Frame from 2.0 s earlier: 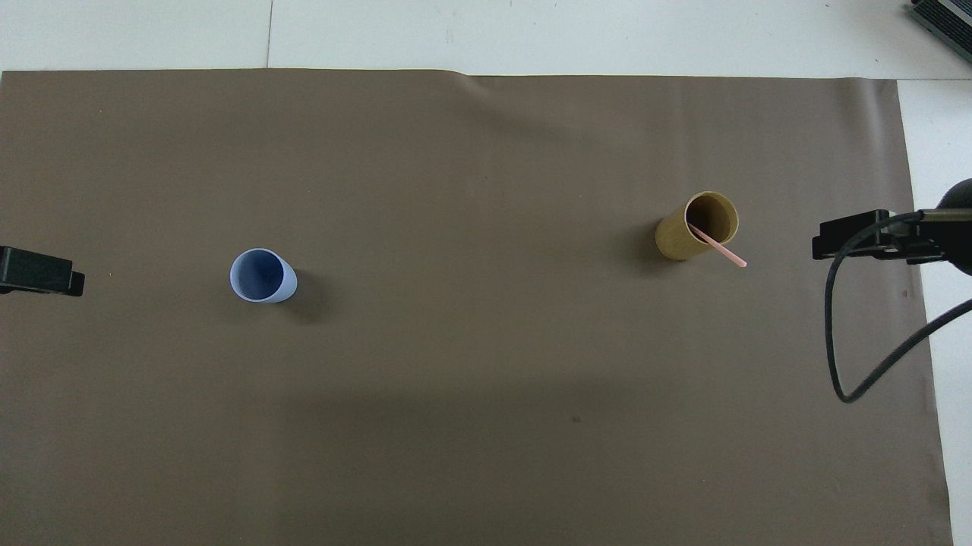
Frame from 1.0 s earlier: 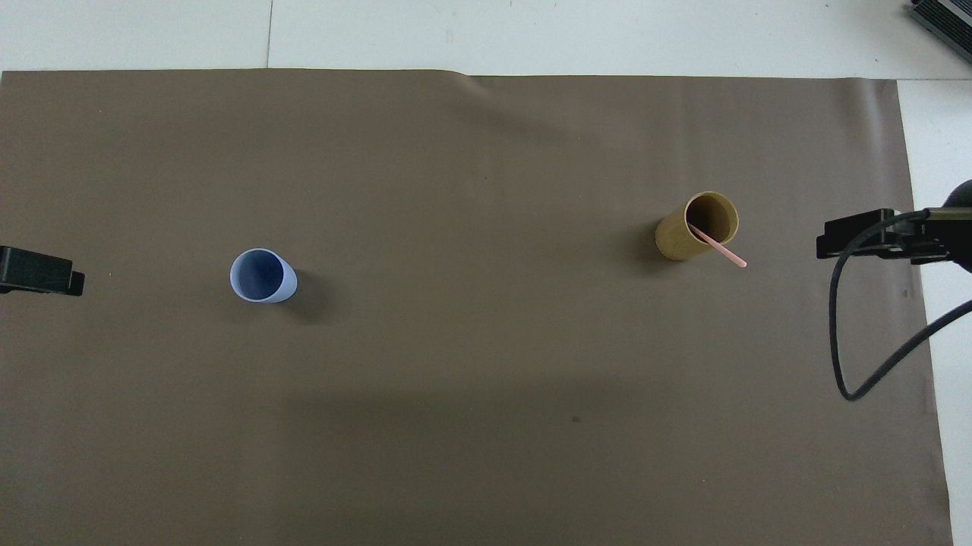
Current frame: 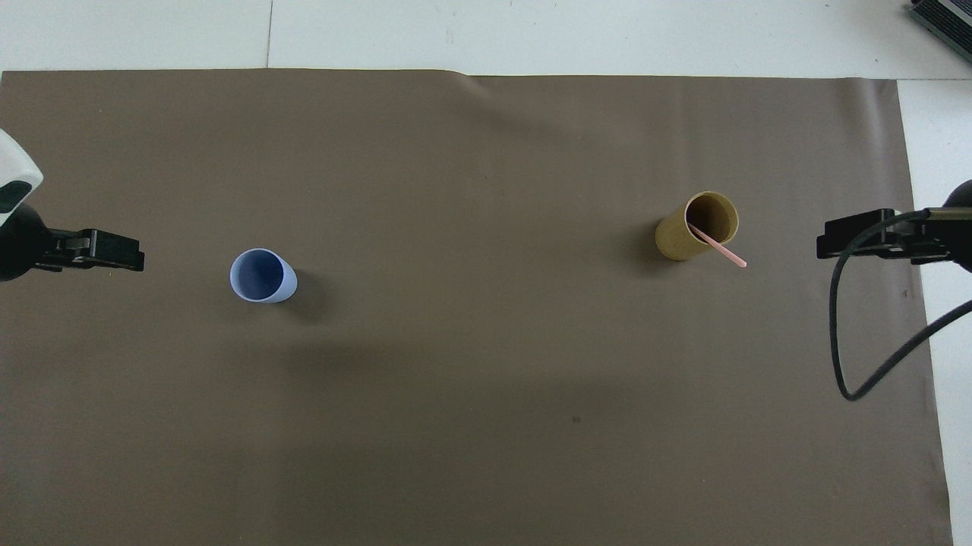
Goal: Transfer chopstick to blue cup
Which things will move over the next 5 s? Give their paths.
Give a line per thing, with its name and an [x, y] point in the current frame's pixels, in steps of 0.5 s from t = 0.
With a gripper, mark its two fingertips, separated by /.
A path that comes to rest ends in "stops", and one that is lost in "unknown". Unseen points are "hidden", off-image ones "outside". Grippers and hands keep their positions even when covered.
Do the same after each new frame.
blue cup: [263, 276] [263, 276] [263, 276] [263, 272] [274, 245] [351, 226] [446, 245] [499, 272] stops
robot's left gripper: [133, 259]/[54, 260] [208, 257]/[144, 270] [259, 269]/[202, 284] [249, 272]/[221, 282] [231, 249]/[228, 251] [304, 222]/[301, 224] [436, 256]/[433, 258] [477, 281]/[474, 283] [483, 255]/[452, 267] [370, 204]/[302, 218] [153, 246]/[74, 244]
robot's right gripper: [912, 252]/[824, 247] [912, 252]/[824, 247] [911, 253]/[823, 247] [911, 253]/[822, 247] [911, 253]/[822, 247] [911, 253]/[823, 247] [911, 253]/[823, 248] [893, 240]/[809, 235] [838, 226]/[762, 221] [790, 227]/[720, 228] [767, 246]/[703, 250]

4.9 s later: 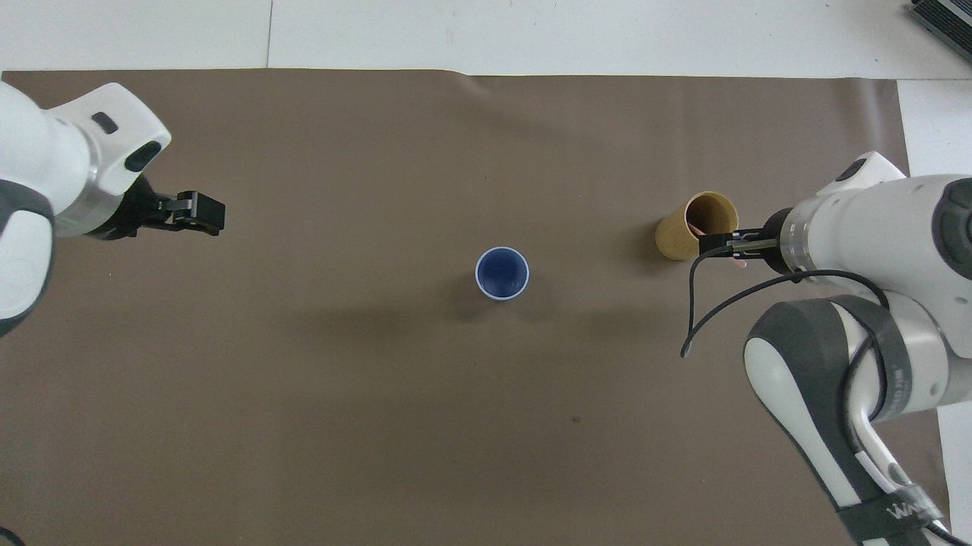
pink chopstick: [714, 243] [714, 243] [716, 243] [723, 227] [749, 229] [746, 250] [660, 262] [559, 265] [501, 269] [495, 265] [502, 268]
robot's left gripper: [205, 226]/[127, 227] [63, 274]/outside [64, 262]/outside [61, 278]/outside [66, 298]/outside stops
robot's right gripper: [775, 242]/[709, 245] [761, 249]/[702, 255] [738, 251]/[727, 253] [742, 240]/[736, 241] [790, 234]/[782, 235] [779, 258]/[771, 258] [687, 268]/[679, 265] [561, 263]/[556, 257] [499, 270]/[494, 264] [498, 266]/[492, 260] [512, 265]/[506, 260]

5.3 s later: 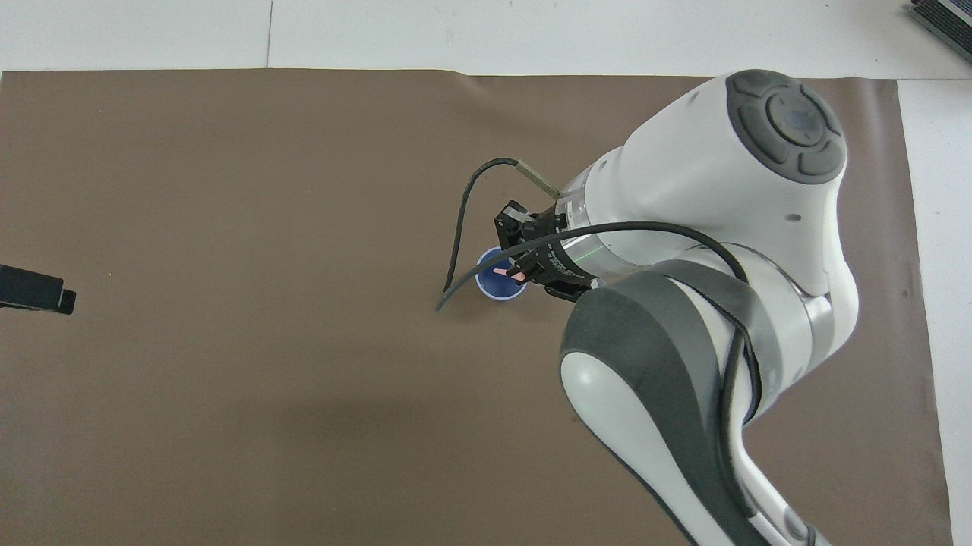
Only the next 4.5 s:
pink chopstick: [510, 275] [512, 273] [508, 279] [500, 302] stops
robot's right gripper: [520, 275]/[514, 270] [523, 273]/[518, 268] [523, 278]/[508, 265] [528, 278]/[502, 255] [625, 257]/[569, 229] [783, 236]/[701, 228] [860, 239]/[772, 239] [897, 258]/[806, 254] [911, 258]/[821, 253] [910, 260]/[820, 254]

